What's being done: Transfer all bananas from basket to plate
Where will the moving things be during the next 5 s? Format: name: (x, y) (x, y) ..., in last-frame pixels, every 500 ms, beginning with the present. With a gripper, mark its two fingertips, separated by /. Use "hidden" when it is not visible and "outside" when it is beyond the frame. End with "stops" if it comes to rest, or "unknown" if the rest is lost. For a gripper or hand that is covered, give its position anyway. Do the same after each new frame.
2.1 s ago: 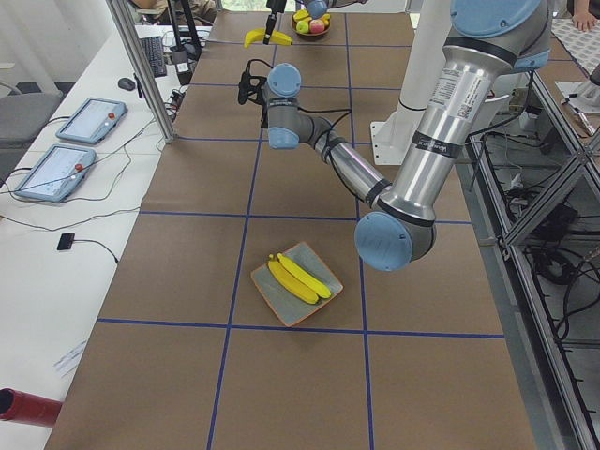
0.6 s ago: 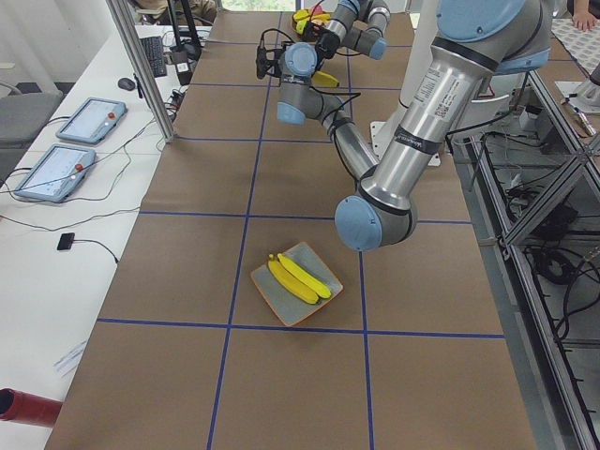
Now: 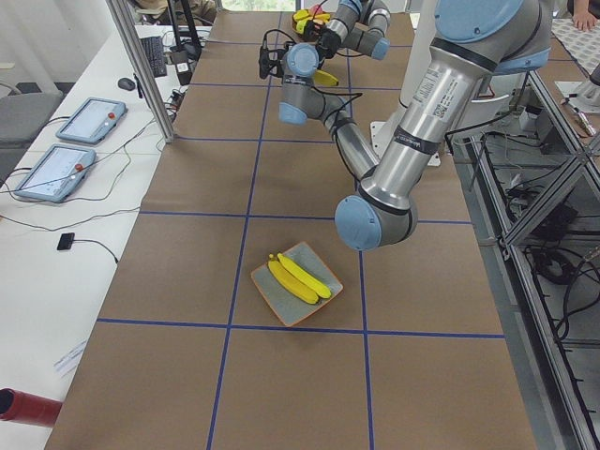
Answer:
yellow banana: (315, 76) (313, 76) (312, 77) (311, 77) (311, 76) (308, 96) (304, 122) (304, 161) (309, 211) (310, 236) (310, 255)
robot's left gripper: (284, 83)/(285, 58) (286, 81)/(288, 58) (289, 80)/(290, 59) (290, 78)/(291, 62) (290, 76)/(291, 64) (290, 80)/(291, 68) (288, 112)/(289, 101) (291, 169)/(292, 158) (298, 215)/(301, 204) (297, 253)/(302, 243) (296, 264)/(302, 254)
robot's right gripper: (306, 79)/(305, 84) (301, 77)/(301, 83) (300, 79)/(300, 85) (300, 78)/(300, 85) (303, 72)/(302, 84) (302, 66)/(301, 77) (285, 62)/(285, 67) (279, 53)/(279, 52) (281, 39)/(280, 36) (283, 31)/(281, 27) (283, 29)/(281, 25)

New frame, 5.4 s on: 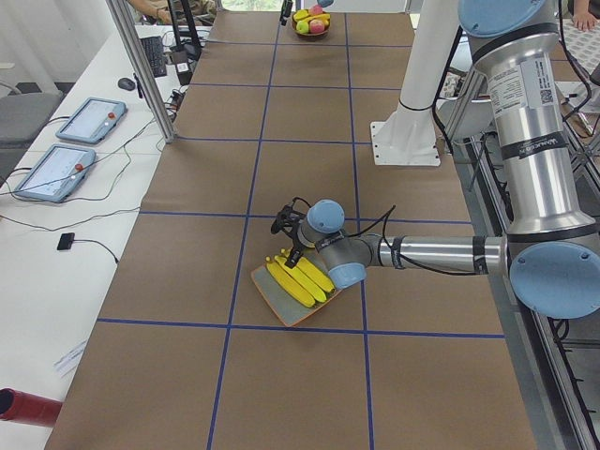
robot's left gripper: (289, 260)/(300, 242) (274, 245)/(288, 220) (271, 243)/(286, 218) stops
robot's right gripper: (283, 25)/(281, 21) (288, 18)/(285, 13) (303, 13)/(298, 6) (322, 12)/(318, 4) (326, 12)/(324, 3) (327, 15)/(325, 6) (326, 19)/(324, 10) stops

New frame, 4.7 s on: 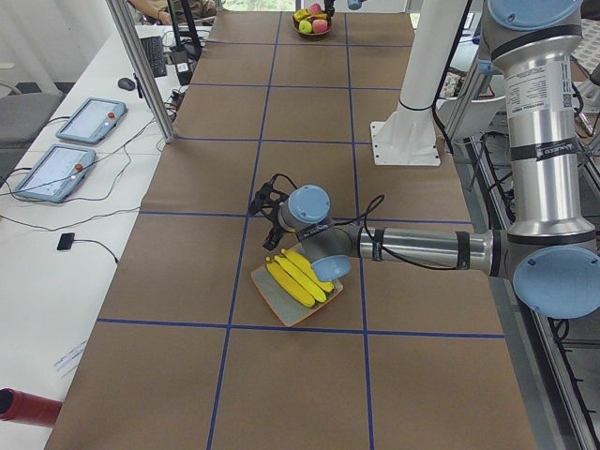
yellow banana: (310, 16) (309, 16) (307, 15) (305, 15) (301, 12) (296, 9) (293, 6) (291, 5) (284, 5) (278, 5) (271, 7)
robot's left gripper: (268, 241)/(284, 216) (268, 241)/(284, 216) (268, 241)/(284, 216) (268, 240)/(284, 216) (269, 241)/(284, 216) (269, 242)/(284, 217) (267, 238)/(281, 213) (265, 237)/(279, 211) (265, 235)/(279, 210) (263, 234)/(277, 209) (257, 224)/(271, 198)
robot's right gripper: (328, 20)/(325, 13) (326, 20)/(324, 15) (322, 20)/(321, 15) (320, 17)/(318, 12) (316, 8)/(314, 3) outside outside outside outside outside outside

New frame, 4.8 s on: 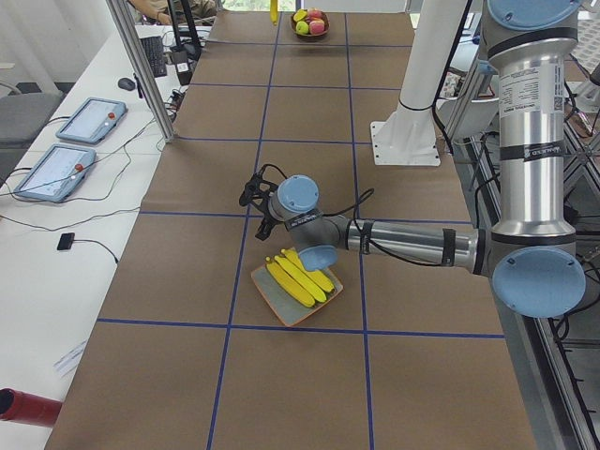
yellow banana: (274, 6) (268, 9) (262, 13) (256, 18) (252, 32) (247, 45) (246, 51) (248, 55) (252, 57) (255, 56) (258, 53)
robot's left gripper: (261, 230)/(275, 205) (253, 216)/(266, 191) (244, 189)/(253, 162) (238, 152)/(242, 124) (247, 123)/(245, 95) (256, 105)/(250, 78) (264, 99)/(255, 74) (271, 90)/(260, 66) (270, 80)/(258, 57) (265, 75)/(252, 54) (263, 74)/(249, 53)
robot's right gripper: outside outside outside outside (250, 10)/(250, 11) (248, 23)/(249, 25) (249, 29)/(250, 33) (252, 35)/(253, 39) (257, 37)/(259, 42) (261, 32)/(262, 38) (263, 32)/(264, 38)

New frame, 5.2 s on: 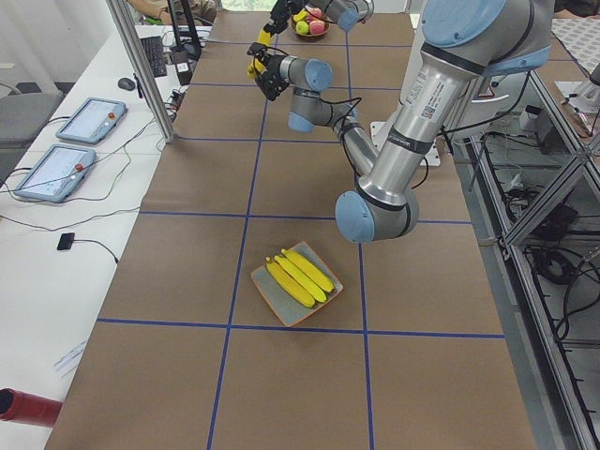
yellow banana: (259, 53) (259, 53) (260, 52) (267, 64) (281, 94) (295, 124) (300, 162) (304, 198) (306, 221) (308, 239) (309, 244)
robot's left gripper: (262, 74)/(249, 53) (261, 73)/(249, 54) (258, 67)/(252, 57) (258, 71)/(252, 61) (270, 96)/(265, 84) (289, 139)/(286, 127) (306, 181)/(307, 169) (302, 218)/(307, 205) (299, 243)/(306, 232) (300, 257)/(308, 246) (301, 263)/(309, 252)
robot's right gripper: (265, 32)/(266, 38) (267, 32)/(269, 38) (268, 27)/(270, 38) (268, 24)/(270, 37) (261, 25)/(264, 32) (266, 17)/(266, 18) (276, 6)/(273, 4) (283, 3)/outside (288, 5)/outside (292, 4)/outside (293, 5)/outside

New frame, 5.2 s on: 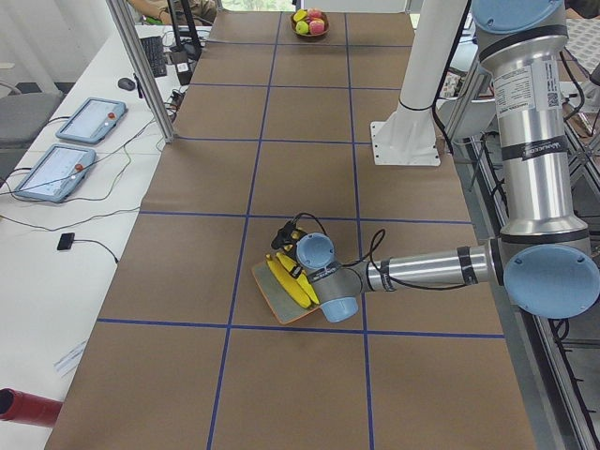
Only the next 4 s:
yellow banana: (309, 247) (340, 253) (359, 262) (354, 274) (349, 286) hidden hidden hidden hidden
robot's left gripper: (301, 264)/(309, 254) (298, 263)/(307, 251) (295, 265)/(309, 248) (294, 265)/(308, 247) (279, 269)/(292, 249) (261, 288)/(274, 268) (249, 323)/(266, 299) (270, 349)/(284, 317) (298, 354)/(306, 318)
robot's right gripper: (293, 5)/outside (293, 5)/outside (292, 4)/outside (292, 4)/outside (292, 4)/outside (292, 4)/outside (292, 4)/outside (298, 5)/outside outside

